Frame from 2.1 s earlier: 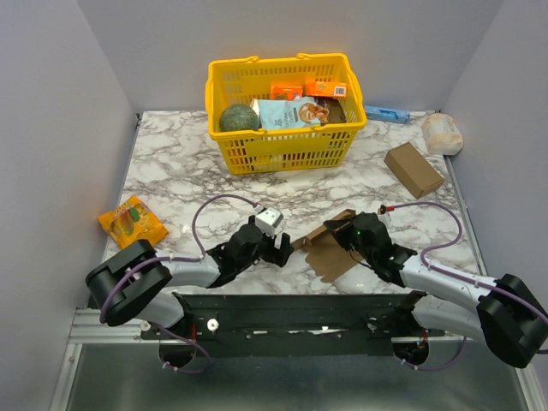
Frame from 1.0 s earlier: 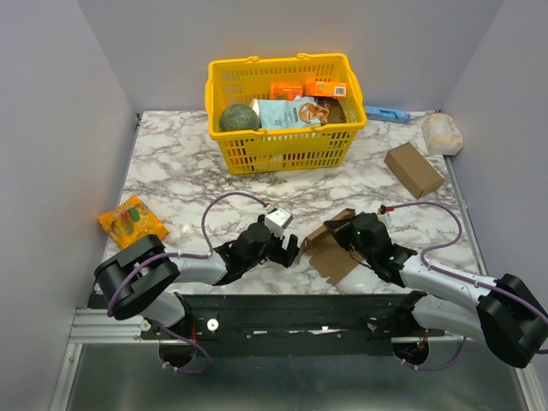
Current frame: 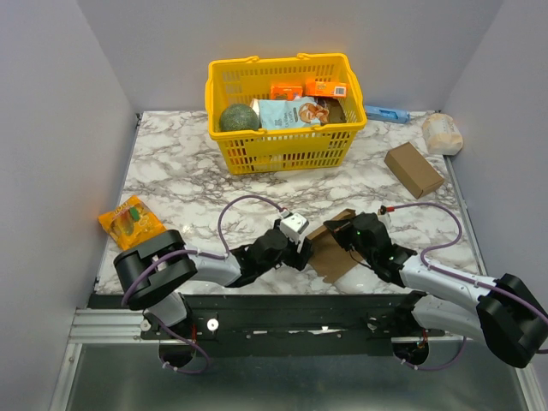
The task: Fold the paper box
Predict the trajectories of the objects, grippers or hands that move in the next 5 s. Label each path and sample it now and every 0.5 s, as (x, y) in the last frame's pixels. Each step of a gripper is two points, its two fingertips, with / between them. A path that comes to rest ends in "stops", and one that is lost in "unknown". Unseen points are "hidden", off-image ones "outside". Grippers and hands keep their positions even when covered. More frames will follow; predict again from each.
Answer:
robot's left gripper: (295, 238)/(312, 250) (297, 236)/(313, 246) (299, 234)/(316, 246) (300, 237)/(317, 248) (308, 237)/(320, 245) (311, 237)/(318, 242) (311, 236)/(318, 240) (312, 236)/(318, 240) (313, 237)/(319, 241) (313, 237)/(319, 240) (310, 235)/(327, 247)
robot's right gripper: (326, 223)/(326, 223) (328, 225)/(328, 225) (328, 225)/(328, 225) (330, 227)/(330, 227) (329, 226)/(330, 228) (329, 225)/(330, 227) (329, 226)/(330, 228) (329, 227)/(330, 230) (330, 229)/(332, 233) (331, 230)/(332, 233) (330, 229)/(330, 229)

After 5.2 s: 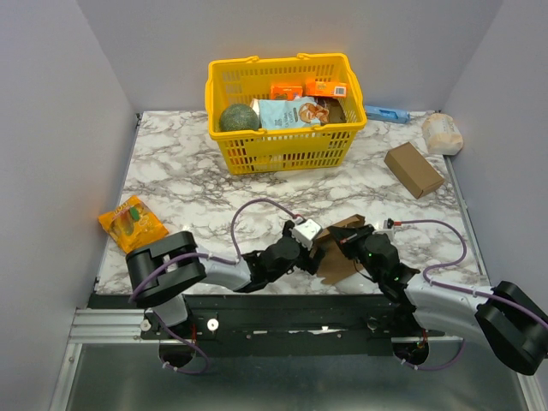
brown unfolded cardboard box: (338, 249) (337, 249) (337, 249) (339, 249) (340, 248) (341, 249) (342, 249) (345, 250) (341, 252) (311, 248) (304, 253)
robot's left gripper: (305, 237)/(324, 253) (283, 229)/(301, 242) (295, 236)/(309, 246) (303, 238)/(314, 247) (308, 241)/(319, 250) (310, 239)/(318, 243) (311, 235)/(315, 236) (314, 233)/(316, 233) (312, 233)/(313, 233) (286, 227)/(286, 228) (281, 234)/(282, 235)
robot's right gripper: (330, 229)/(330, 229) (331, 230)/(331, 230) (331, 229)/(331, 229) (331, 229)/(331, 229) (332, 229)/(332, 229) (332, 229)/(332, 229) (334, 229)/(334, 229) (338, 230)/(338, 230) (339, 231)/(342, 237) (341, 226)/(357, 231) (330, 244)/(348, 242)

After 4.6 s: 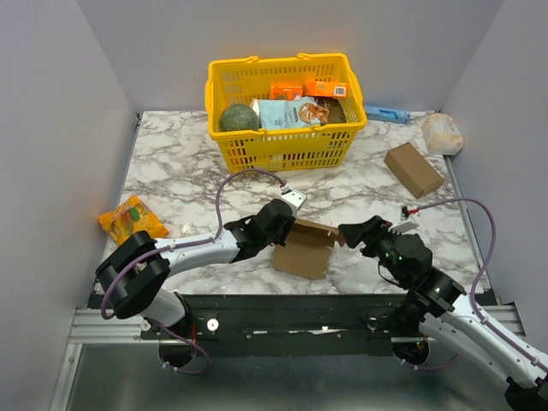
brown unfolded cardboard box: (307, 247) (304, 254) (302, 259) (300, 256) (299, 254) (299, 250) (300, 247) (300, 252) stops
robot's left gripper: (285, 227)/(286, 228) (281, 234)/(282, 235) (284, 238)/(285, 238) (284, 235)/(285, 235) (286, 234)/(286, 234) (286, 230)/(288, 231) (285, 231)/(289, 233) (286, 229)/(291, 232) (275, 221)/(291, 231) (280, 224)/(288, 230) (283, 226)/(283, 226)
robot's right gripper: (341, 226)/(357, 231) (330, 244)/(348, 242) (329, 246)/(333, 245) (329, 248)/(330, 248) (329, 249)/(329, 249) (329, 249)/(329, 249) (328, 248)/(329, 248) (328, 250)/(329, 249) (330, 249)/(331, 249) (330, 249)/(331, 249) (330, 244)/(347, 245)

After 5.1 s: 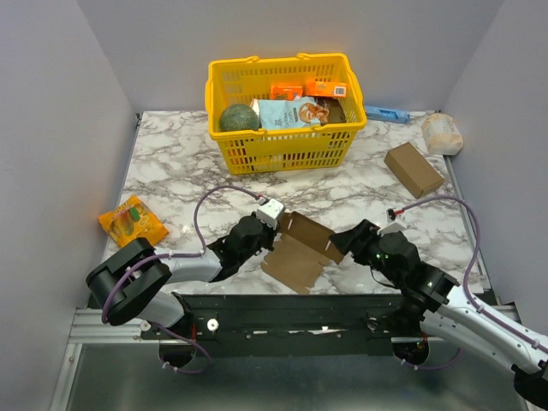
brown unfolded cardboard box: (301, 251) (295, 245) (290, 246) (289, 245) (290, 244) (291, 244) (294, 246) (297, 247) (308, 244) stops
robot's left gripper: (279, 225)/(279, 225) (268, 223)/(268, 223) (264, 226)/(264, 226) (262, 225)/(262, 225) (262, 226)/(262, 226) (262, 227)/(262, 227) (263, 232)/(263, 232) (268, 233)/(268, 233) (266, 231)/(277, 237) (260, 224)/(283, 239) (244, 239)/(267, 245)
robot's right gripper: (331, 236)/(345, 243) (322, 221)/(330, 236) (294, 210)/(299, 227) (294, 210)/(295, 222) (297, 213)/(298, 216) (298, 216)/(298, 216) (299, 216)/(299, 217) (304, 215)/(304, 218) (307, 218)/(307, 218) (310, 221)/(310, 221) (311, 222)/(311, 222)

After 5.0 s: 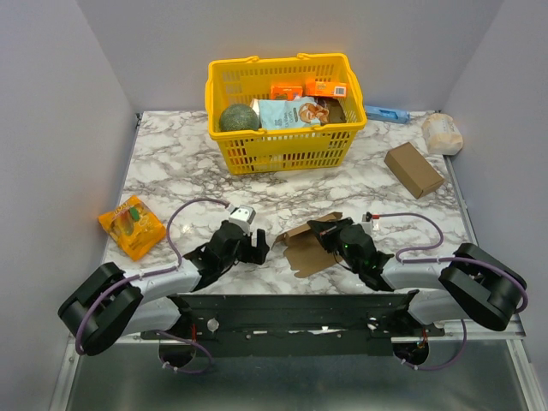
robot's left gripper: (246, 240)/(268, 247) (265, 241)/(281, 250) (275, 240)/(291, 252) (246, 223)/(269, 231) (256, 231)/(275, 237) (271, 240)/(289, 249) (273, 238)/(288, 245) (278, 235)/(290, 242) (276, 232)/(289, 238) (277, 227)/(290, 234) (277, 224)/(290, 232)

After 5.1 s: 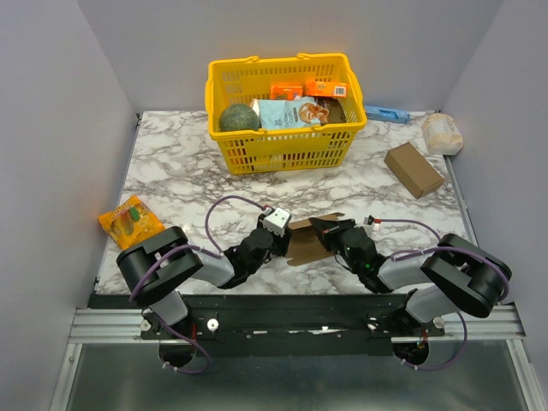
brown unfolded cardboard box: (311, 239) (311, 238) (310, 237) (310, 239) (310, 238) (310, 239) (310, 239) (312, 240) (310, 241) (302, 246) (303, 252)
robot's left gripper: (277, 224)/(291, 232) (278, 223)/(292, 230) (284, 219)/(292, 223) (287, 222)/(288, 222) (285, 218)/(289, 220) (288, 217)/(289, 218) (284, 213)/(285, 214) (288, 212)/(289, 212) (289, 213)/(290, 213) (285, 220)/(285, 221) (290, 224)/(291, 224)
robot's right gripper: (310, 221)/(310, 221) (311, 221)/(311, 221) (311, 220)/(311, 220) (311, 221)/(311, 221) (310, 222)/(310, 222) (311, 223)/(311, 223) (309, 222)/(309, 222) (316, 225)/(316, 225) (318, 223)/(319, 227) (332, 224)/(341, 237) (333, 239)/(346, 251)

